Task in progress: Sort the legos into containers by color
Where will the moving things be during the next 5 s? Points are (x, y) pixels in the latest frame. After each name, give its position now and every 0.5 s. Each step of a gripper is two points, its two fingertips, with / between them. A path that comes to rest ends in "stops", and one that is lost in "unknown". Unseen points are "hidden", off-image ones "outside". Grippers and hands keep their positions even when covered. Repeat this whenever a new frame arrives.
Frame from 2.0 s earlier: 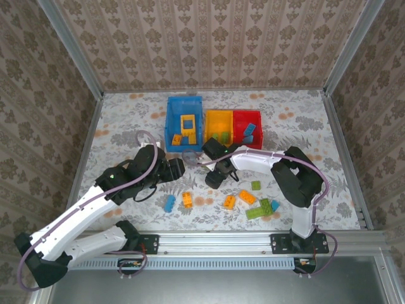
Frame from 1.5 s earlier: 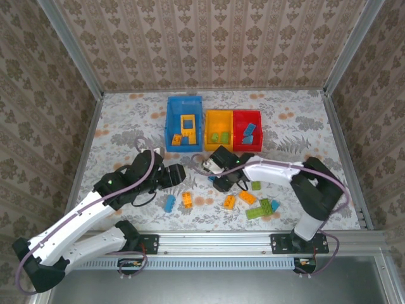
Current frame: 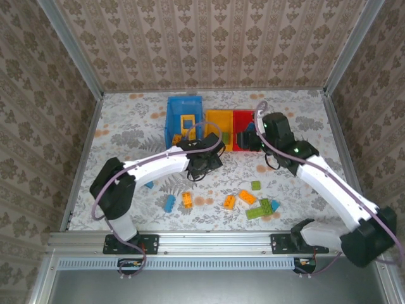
green rectangular lego brick: hidden (211, 165) (211, 165) (208, 166) (204, 167) hidden hidden (216, 126) stops
long blue lego brick: (145, 182) (145, 182) hidden hidden (145, 182) hidden hidden hidden (145, 182) (145, 182) (154, 177)
robot's left gripper: (200, 171)/(214, 164) (207, 168)/(218, 153) (207, 172)/(216, 158) (208, 169)/(211, 164) (208, 152)/(213, 148) (217, 127)/(222, 125) (212, 128)/(224, 126) (204, 122)/(217, 119) (139, 166)/(152, 158) (104, 200)/(117, 189) (102, 201)/(115, 190)
robot's right gripper: (240, 136)/(256, 134) (244, 161)/(259, 158) (242, 164)/(256, 161) (241, 165)/(256, 161) (238, 155)/(253, 152) (234, 140)/(249, 140) (234, 140)/(249, 139) (235, 147)/(251, 146) (198, 184)/(212, 172) (152, 198)/(165, 186) (144, 189)/(153, 181)

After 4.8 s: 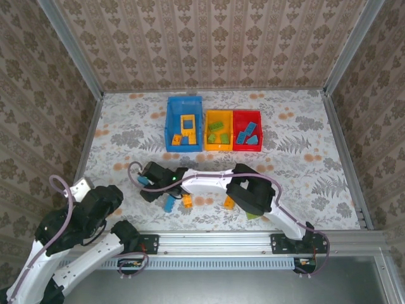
long blue lego brick: (145, 182) (166, 170) (188, 158) (228, 133) hidden (242, 127) stops
robot's left gripper: (102, 201)/(115, 190) (102, 200)/(115, 189) (140, 182)/(153, 175) (193, 165)/(207, 163) (212, 154)/(228, 155) (225, 147)/(241, 151) (200, 166)/(217, 168) (182, 198)/(199, 196) (181, 204)/(195, 202) (183, 202)/(190, 201) (176, 150)/(183, 149)
robot's right gripper: (146, 193)/(157, 182) (146, 184)/(148, 182) (178, 174)/(181, 171) (244, 132)/(248, 133) (241, 121)/(245, 123) (240, 123)/(247, 126) (242, 114)/(251, 118) (224, 176)/(236, 173) (223, 185)/(236, 182) (224, 185)/(237, 181) (217, 165)/(230, 163)

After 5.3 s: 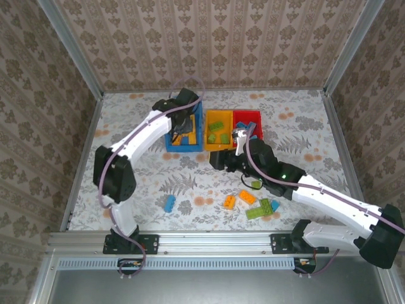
green square lego brick: (256, 185) (256, 185) (256, 185) (256, 185) (256, 185) hidden hidden hidden hidden hidden (218, 132)
robot's left gripper: (174, 129)/(181, 128) (175, 122)/(181, 122) (171, 126)/(183, 126) (176, 116)/(186, 116) (165, 147)/(177, 146) (195, 185)/(210, 188) (244, 181)/(260, 187) (247, 182)/(261, 187) (243, 181)/(249, 183) (215, 128)/(221, 128) (215, 129)/(225, 130)
robot's right gripper: (211, 153)/(225, 151) (208, 148)/(223, 146) (209, 149)/(224, 147) (219, 153)/(234, 151) (221, 166)/(236, 164) (239, 171)/(254, 171) (288, 162)/(305, 170) (297, 158)/(315, 167) (284, 159)/(302, 166) (253, 154)/(268, 157) (250, 154)/(264, 158)

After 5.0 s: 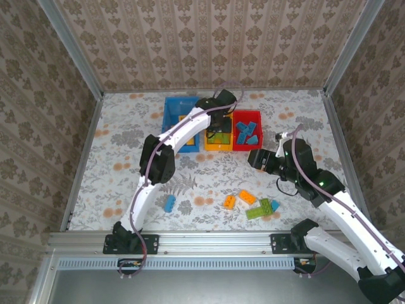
blue lego brick: (170, 203) (170, 203) (170, 203) hidden (170, 203) (179, 194) (202, 172) (226, 150) (239, 138) stops
robot's left gripper: (215, 129)/(225, 130) (203, 125)/(217, 124) (133, 170)/(149, 164) (109, 187)/(124, 180) (110, 188)/(125, 181) (122, 183)/(137, 177) (171, 170)/(184, 169) (223, 164)/(237, 166) (225, 165)/(240, 169) (217, 189)/(231, 199) (221, 201)/(234, 212)
robot's right gripper: (250, 154)/(264, 158) (231, 172)/(246, 170) (182, 206)/(198, 202) (164, 202)/(181, 202) (164, 203)/(175, 203) (173, 199)/(178, 199) (228, 152)/(233, 154) (251, 130)/(255, 132) (246, 128)/(258, 132) (256, 135)/(272, 139) (261, 161)/(276, 165)

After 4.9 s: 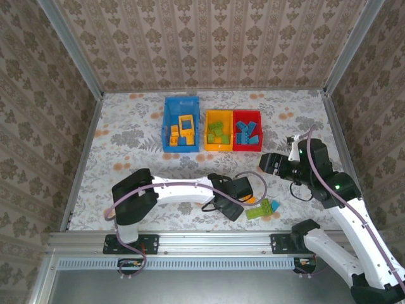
robot's left gripper: (220, 201)/(234, 213) (226, 203)/(232, 208) (190, 161)/(198, 162) (176, 137)/(184, 138) (173, 140)/(187, 140) (173, 126)/(189, 126) (192, 150)/(208, 153) (202, 186)/(218, 191) (200, 186)/(216, 189) (209, 187)/(224, 191) (212, 187)/(227, 191)
robot's right gripper: (261, 160)/(277, 164) (260, 161)/(275, 166) (229, 174)/(239, 168) (217, 169)/(230, 164) (219, 167)/(235, 163) (232, 171)/(249, 169) (241, 177)/(259, 176) (245, 187)/(262, 185) (266, 191)/(284, 197) (272, 199)/(286, 212) (270, 200)/(280, 212)

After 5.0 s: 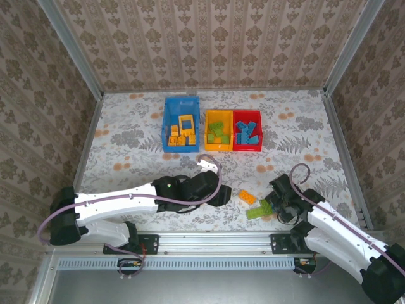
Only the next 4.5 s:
small blue lego brick: (274, 205) (273, 205) (264, 178) (255, 150) (250, 134) stops
long orange lego brick: (247, 197) (247, 197) (247, 197) (247, 197) (247, 197) hidden hidden (247, 197) (237, 187) (225, 175)
robot's left gripper: (212, 187)/(227, 191) (213, 186)/(228, 190) (218, 172)/(234, 176) (219, 170)/(235, 174) (222, 175)/(238, 181) (232, 187)/(249, 195) (236, 197)/(254, 190) (244, 204)/(257, 193) (244, 202)/(251, 195) (230, 187)/(235, 182)
robot's right gripper: (270, 200)/(280, 212) (272, 200)/(276, 205) (252, 149)/(257, 152) (249, 127)/(254, 129) (246, 121)/(259, 126) (269, 144)/(285, 149) (280, 162)/(296, 167) (281, 163)/(297, 168) (280, 163)/(297, 168) (269, 166)/(282, 168)

